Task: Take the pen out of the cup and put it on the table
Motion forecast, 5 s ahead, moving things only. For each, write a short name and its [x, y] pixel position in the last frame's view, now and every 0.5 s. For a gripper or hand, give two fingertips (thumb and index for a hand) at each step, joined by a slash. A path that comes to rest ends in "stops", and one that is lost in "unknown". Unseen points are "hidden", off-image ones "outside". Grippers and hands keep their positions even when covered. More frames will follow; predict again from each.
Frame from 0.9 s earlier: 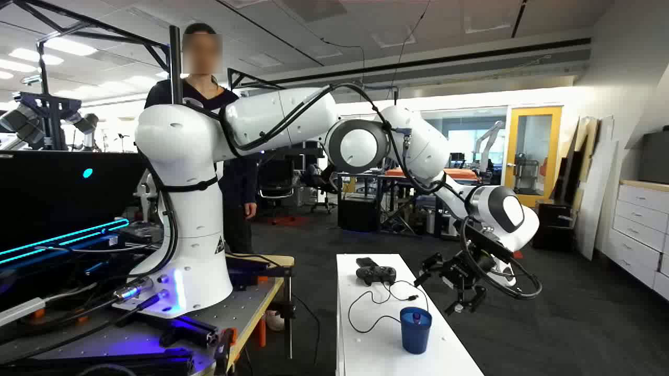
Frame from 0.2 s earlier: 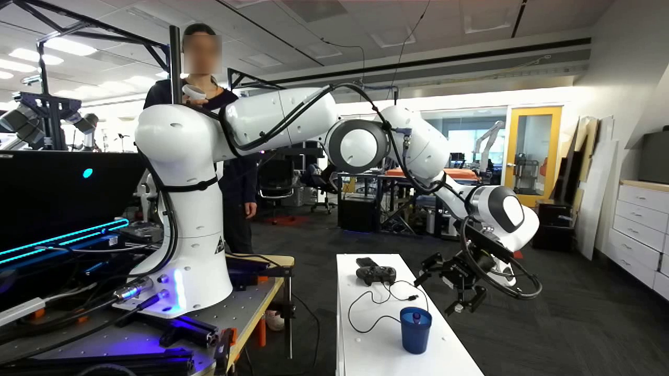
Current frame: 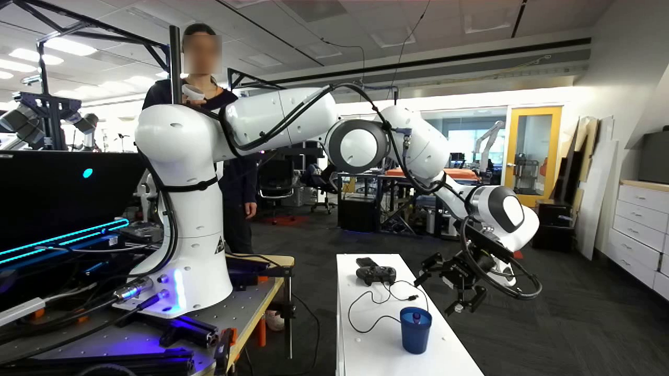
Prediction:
human hand on the left: [193, 94]/[204, 101] [188, 96]/[197, 103] [181, 96]/[190, 103] [174, 94]/[182, 101] [169, 94]/[177, 101] [166, 94]/[174, 102] [166, 96]/[174, 103] [166, 97]/[174, 103] [167, 93]/[175, 101] [168, 90]/[175, 99] [166, 84]/[174, 94]
gripper: [445, 314]/[416, 288] [443, 315]/[415, 288] [438, 318]/[411, 290] [432, 324]/[406, 295] [433, 335]/[406, 307] [431, 337]/[404, 309] [426, 332]/[406, 311] [414, 326]/[404, 315] [408, 324]/[402, 316] [409, 322]/[404, 316] [417, 311]/[412, 305]

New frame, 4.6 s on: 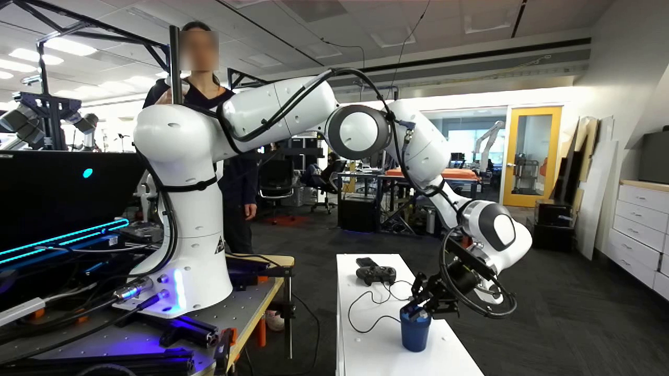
purple and white marker pen: [415, 329] [420, 318] [425, 307] [429, 299] [431, 306] [446, 332] [464, 354] [453, 358] [440, 361] [433, 373] [433, 373]
human hand on the left: [168, 90]/[176, 98] [166, 83]/[174, 93] [163, 76]/[173, 87] [160, 72]/[171, 83] [155, 78]/[169, 86] [156, 82]/[169, 90] [152, 82]/[165, 91] [144, 88]/[156, 95] [144, 88]/[156, 96] [148, 80]/[157, 93] [154, 78]/[161, 91]
gripper: [410, 320]/[405, 314] [418, 308]/[413, 303] [421, 299]/[415, 294] [424, 289]/[419, 284] [421, 292]/[416, 287] [439, 328]/[432, 322] [458, 350]/[451, 345] [442, 356]/[435, 351] [426, 359]/[419, 354] [423, 360]/[404, 345] [424, 355]/[401, 338]

